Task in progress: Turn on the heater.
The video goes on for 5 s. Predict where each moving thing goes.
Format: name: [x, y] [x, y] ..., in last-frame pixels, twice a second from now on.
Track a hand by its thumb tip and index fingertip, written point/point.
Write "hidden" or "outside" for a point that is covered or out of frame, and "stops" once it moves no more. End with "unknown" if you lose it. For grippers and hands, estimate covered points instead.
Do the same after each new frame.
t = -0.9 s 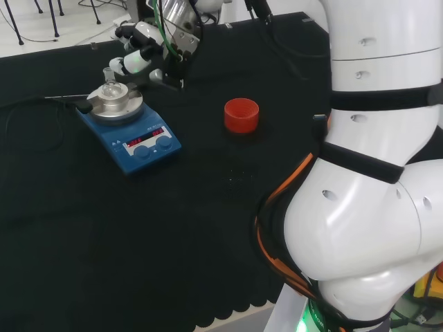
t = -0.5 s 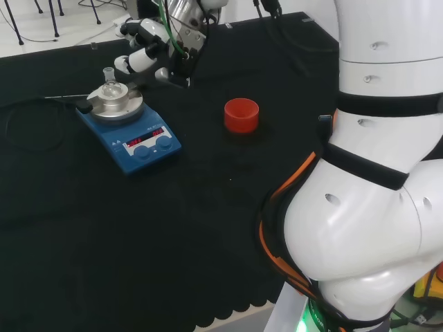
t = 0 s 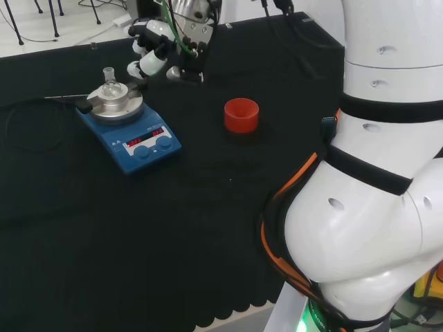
white five-fingered robot hand: [132, 69]/[127, 32] [147, 82]/[136, 44] [152, 98]/[137, 62] [158, 111]/[139, 79] [165, 116]/[142, 94] [168, 126]/[140, 110] [167, 135]/[137, 120] [168, 139]/[141, 127] [170, 141]/[143, 131] [167, 146]/[140, 137] [167, 149]/[140, 141]

